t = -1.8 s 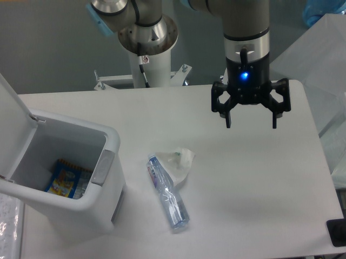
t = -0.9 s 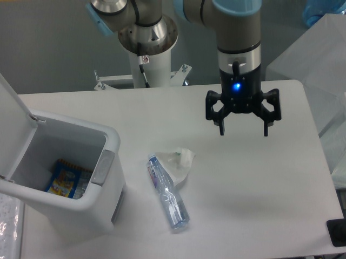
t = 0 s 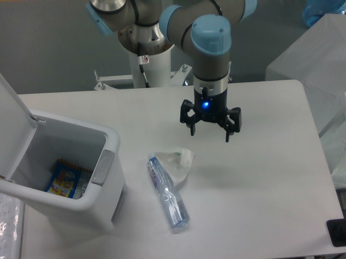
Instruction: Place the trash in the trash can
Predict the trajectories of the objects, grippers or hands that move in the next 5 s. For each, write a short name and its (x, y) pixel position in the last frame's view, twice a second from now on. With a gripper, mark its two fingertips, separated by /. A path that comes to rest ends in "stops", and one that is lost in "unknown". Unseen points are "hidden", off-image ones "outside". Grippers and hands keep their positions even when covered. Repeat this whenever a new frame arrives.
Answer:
white plastic wrapper: (177, 165) (177, 165) (177, 165) (177, 165) (178, 166) (181, 168) (184, 171) (187, 175) (186, 175) (134, 160) (81, 149)
gripper: (226, 140)/(194, 134) (206, 147)/(179, 135) (190, 155)/(166, 141) (185, 161)/(161, 146) (180, 162)/(163, 151) (172, 159)/(168, 156) (171, 159)/(170, 159) (178, 163)/(176, 162) (178, 159)/(176, 159) (125, 142)/(123, 141) (53, 123)/(49, 121)

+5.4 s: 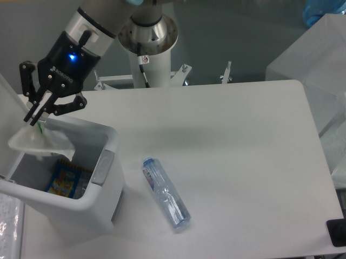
white plastic wrapper: (41, 143) (68, 184) stops
gripper: (31, 123)/(24, 119) (61, 130)/(17, 105) (166, 156)/(126, 141) (218, 181)/(180, 181) (226, 193)/(193, 200) (211, 204)/(181, 212) (203, 210)/(174, 218) (201, 211)/(173, 221) (195, 213)/(167, 223) stops

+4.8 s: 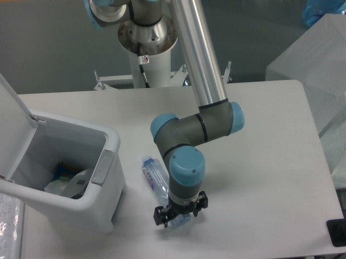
clear plastic bottle: (167, 194) (167, 194) (165, 193) (167, 195) (174, 207) (187, 226) (183, 222) (130, 195) (68, 169) (48, 164) (32, 159)
gripper: (194, 215)/(166, 225) (193, 215)/(168, 224) (189, 217)/(168, 224) (187, 218)/(170, 224) (192, 227)/(175, 233) outside outside (188, 217)/(151, 220) (72, 205)/(33, 203) (36, 196)/(2, 192) (40, 184)/(5, 179)

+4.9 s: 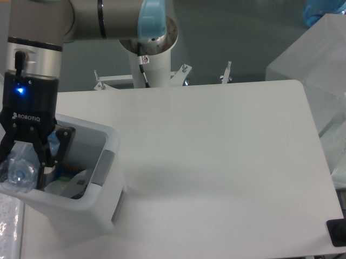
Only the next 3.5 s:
clear plastic bottle: (31, 160) (33, 157) (36, 155) (44, 155) (52, 154) (57, 165) (46, 180) (46, 180)
gripper: (38, 186)/(4, 182) (42, 181)/(4, 175) (45, 179)/(8, 173) (49, 178)/(11, 173) (60, 162)/(28, 156) (73, 170)/(40, 163) (85, 163)/(42, 155) (174, 158)/(128, 160)

